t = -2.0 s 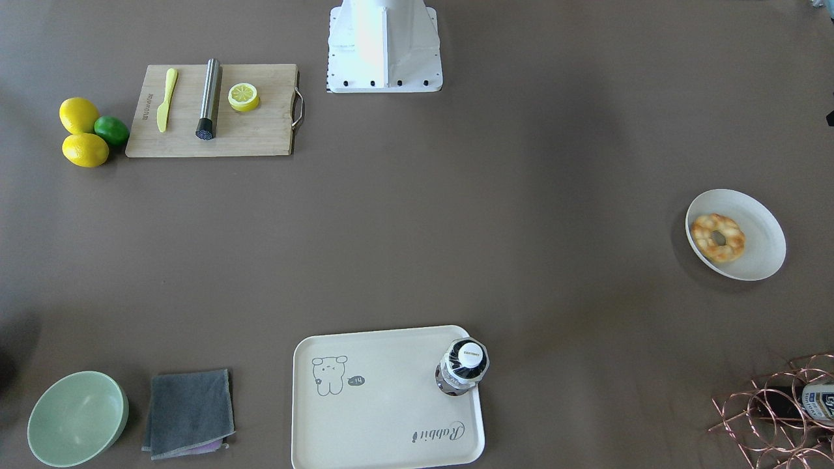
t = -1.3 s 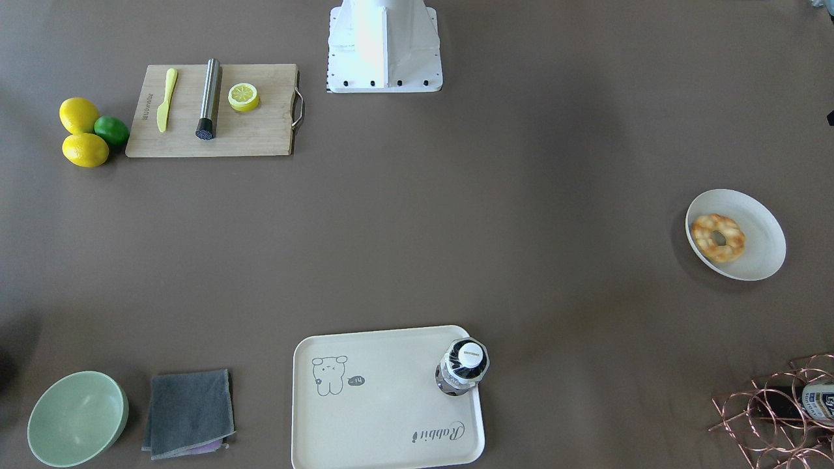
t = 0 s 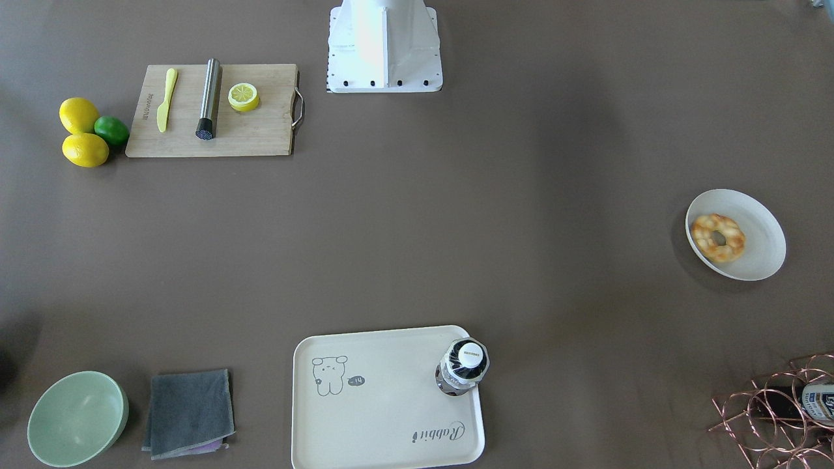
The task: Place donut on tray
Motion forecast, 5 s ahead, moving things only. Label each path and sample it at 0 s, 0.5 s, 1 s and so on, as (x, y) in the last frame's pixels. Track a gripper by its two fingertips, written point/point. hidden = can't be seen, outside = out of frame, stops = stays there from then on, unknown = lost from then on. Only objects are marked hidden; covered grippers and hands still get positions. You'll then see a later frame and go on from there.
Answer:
white plate: (735, 234) (735, 234) (735, 234) (735, 234) (735, 234) (735, 234) (722, 236) (703, 238) (683, 240) (591, 220) (477, 192)
golden twisted donut: (718, 237) (718, 237) (718, 237) (718, 237) (718, 237) (718, 237) (704, 240) (685, 243) (665, 247) (576, 230) (464, 207)
robot's left gripper: outside outside/(821, 129) outside/(790, 158) outside/(791, 204) (811, 232)/(770, 229) (798, 240)/(763, 237) (781, 242)/(764, 242) (752, 243)/(748, 243) (713, 231)/(711, 231) (622, 203)/(620, 203) (490, 178)/(489, 178)
robot's right gripper: outside outside outside outside outside outside outside outside outside outside (95, 131)/(49, 149)

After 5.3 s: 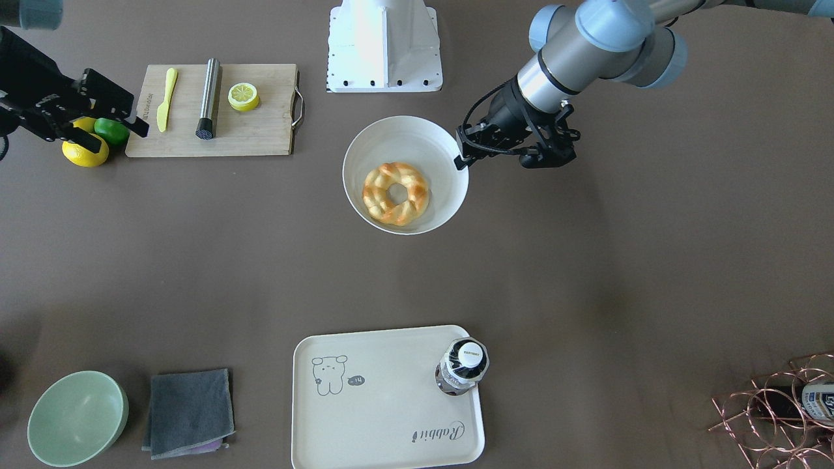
white plate: (405, 175) (379, 168) (354, 162) (347, 153) (349, 140) (351, 135) (339, 170) (329, 213) (334, 280) (340, 348) (346, 405)
golden twisted donut: (395, 193) (370, 187) (345, 181) (338, 171) (343, 157) (350, 150) (338, 182) (328, 222) (330, 288) (334, 355) (338, 411)
robot's left gripper: (448, 163)/(446, 163) (416, 155)/(414, 155) (409, 150)/(407, 150) (407, 142)/(405, 142) (406, 140)/(404, 140) (420, 140)/(397, 140) (469, 153)/(427, 158) (525, 162)/(485, 169) (568, 165)/(529, 174) (587, 168)/(548, 176) (608, 163)/(569, 171)
robot's right gripper: (175, 133)/(130, 146) (274, 124)/(230, 134) (311, 119)/(268, 128) (308, 121)/(273, 128) (299, 124)/(294, 124) (297, 123)/(295, 124) (291, 139)/(289, 139) (279, 209)/(278, 208) (294, 286)/(293, 285) (302, 338)/(301, 337) (324, 350)/(323, 348)

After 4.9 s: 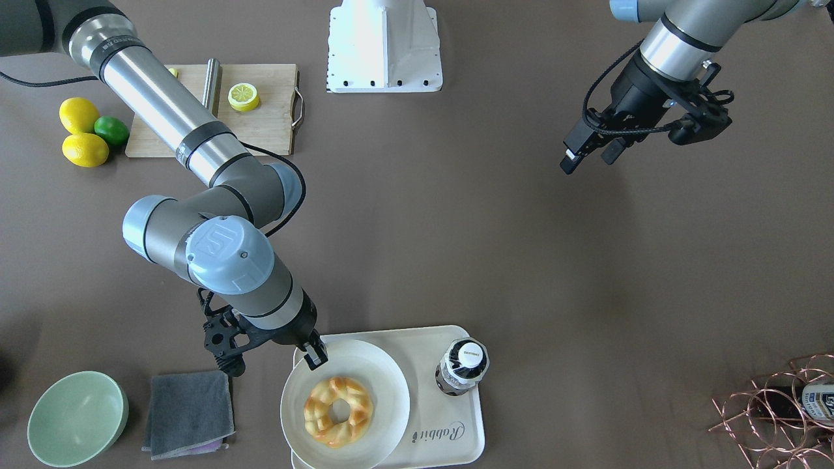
robot's left gripper: (602, 164)/(563, 172) (639, 165)/(601, 173) (657, 163)/(618, 172) (708, 164)/(663, 167) (790, 168)/(739, 163) outside/(814, 152) outside outside outside outside outside
robot's right gripper: (318, 350)/(317, 349) (338, 354)/(337, 353) (355, 362)/(345, 338) (349, 333)/(320, 299) (201, 276)/(163, 258) outside outside outside outside outside outside

